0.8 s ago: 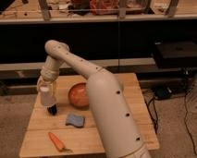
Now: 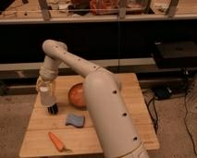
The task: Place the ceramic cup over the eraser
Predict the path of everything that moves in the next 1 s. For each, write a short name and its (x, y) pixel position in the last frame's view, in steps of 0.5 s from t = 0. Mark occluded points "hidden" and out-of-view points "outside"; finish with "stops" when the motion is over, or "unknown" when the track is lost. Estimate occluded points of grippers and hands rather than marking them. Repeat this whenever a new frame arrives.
white ceramic cup: (47, 96) (50, 98) (56, 92)
black eraser: (53, 108) (54, 107) (56, 101)

